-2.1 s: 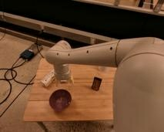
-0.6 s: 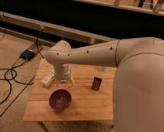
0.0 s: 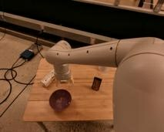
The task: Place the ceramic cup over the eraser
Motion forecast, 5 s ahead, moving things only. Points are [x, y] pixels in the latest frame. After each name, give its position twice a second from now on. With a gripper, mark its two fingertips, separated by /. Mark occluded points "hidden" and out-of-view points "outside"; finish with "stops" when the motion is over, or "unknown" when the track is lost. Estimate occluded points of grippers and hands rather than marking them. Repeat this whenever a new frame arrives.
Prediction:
robot's right gripper: [58, 87]/[74, 85] [58, 87]/[74, 85] [58, 87]/[74, 85] [58, 87]/[74, 85] [58, 87]/[74, 85] [58, 87]/[74, 85] [58, 87]/[74, 85] [62, 80]/[77, 79] [72, 71]/[85, 69] [81, 64]/[94, 63] [88, 61]/[100, 61]

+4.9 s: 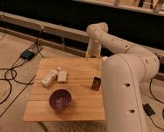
robot's right gripper: [86, 61]/[99, 61] [93, 61]/[105, 62] [97, 62]/[110, 63] [98, 63]/[111, 64] [98, 62]/[111, 63] [98, 61]/[111, 62] [99, 61]/[112, 61] [100, 61]/[112, 62] [102, 62]/[107, 62] [104, 62]/[105, 62] [103, 62]/[104, 62]

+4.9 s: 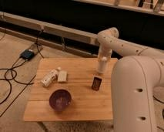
white cup: [102, 66] [100, 65] [99, 65] [96, 68] [96, 71] [97, 73] [97, 76] [97, 78] [97, 79] [96, 82] [97, 84]
robot's right gripper: [104, 62]/[105, 62] [101, 61]/[102, 61] [100, 61]/[101, 61] [97, 63]/[98, 63] [97, 67]/[98, 67] [98, 69]/[99, 69] [99, 71]/[100, 71] [100, 73]/[101, 73] [99, 74]/[100, 74] [98, 77]/[99, 77] [95, 80]/[103, 80]

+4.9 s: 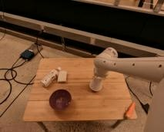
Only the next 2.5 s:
robot's right gripper: [96, 79]/[102, 80] [91, 80]/[108, 82] [90, 79]/[107, 80] [87, 76]/[105, 77] [80, 72]/[98, 72] [80, 72]/[98, 72]

